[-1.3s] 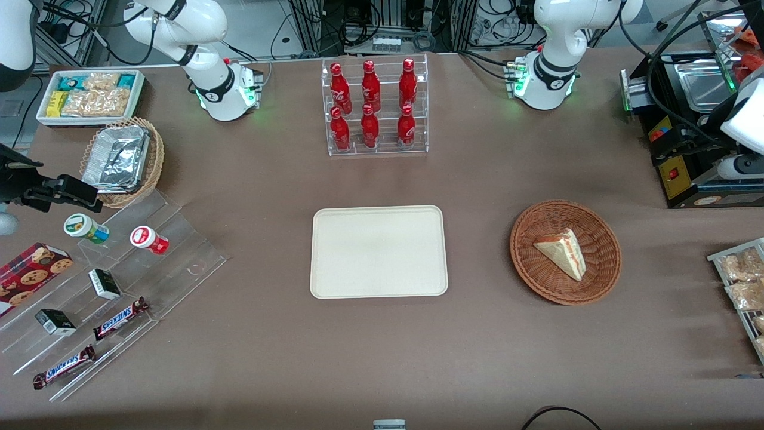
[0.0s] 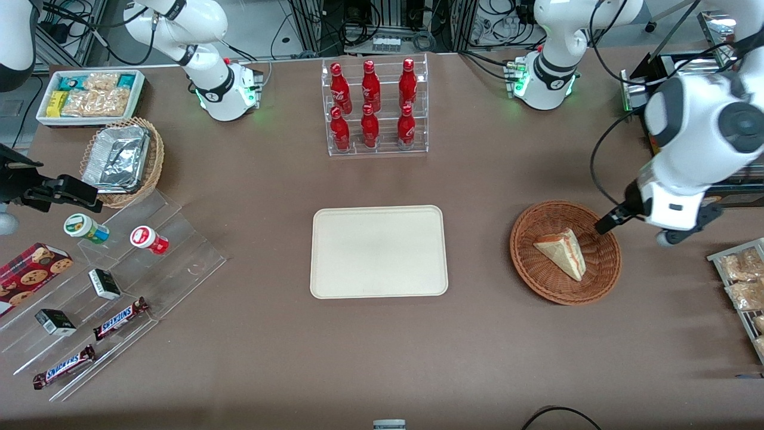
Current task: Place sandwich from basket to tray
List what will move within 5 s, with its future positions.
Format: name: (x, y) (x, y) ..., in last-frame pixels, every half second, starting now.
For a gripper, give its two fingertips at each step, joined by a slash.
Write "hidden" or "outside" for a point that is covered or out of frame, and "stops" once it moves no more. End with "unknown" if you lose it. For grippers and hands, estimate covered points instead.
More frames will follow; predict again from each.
triangular sandwich: (563, 253) (563, 253) (563, 253) (563, 253) (563, 254) (564, 254) (535, 237) (467, 227) (408, 232) (384, 240) (379, 246)
gripper: (599, 231)/(629, 211) (571, 234)/(597, 215) (560, 243)/(584, 225) (555, 249)/(578, 232) (560, 248)/(571, 240) (563, 248)/(567, 245) (548, 221)/(553, 218) (458, 201)/(464, 200) (403, 207)/(409, 206) (379, 218)/(385, 218) (374, 229)/(379, 230)

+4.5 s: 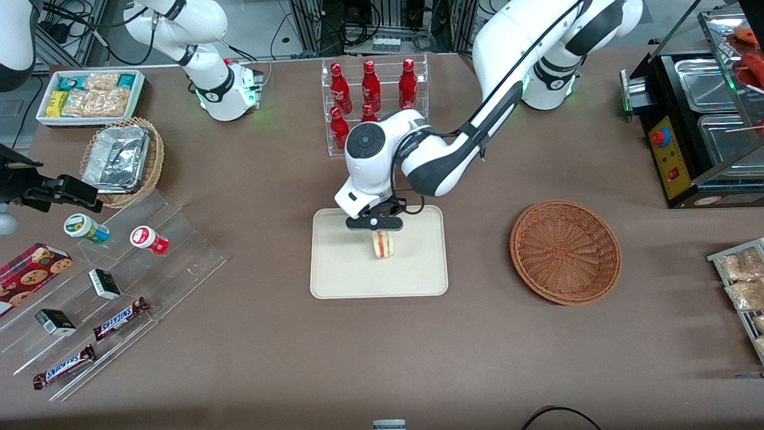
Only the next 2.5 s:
gripper: (378, 219)/(384, 219) (374, 230)/(379, 230) (366, 231)/(385, 232) (384, 221)/(422, 214) (472, 219)/(512, 201) (561, 201)/(606, 184)

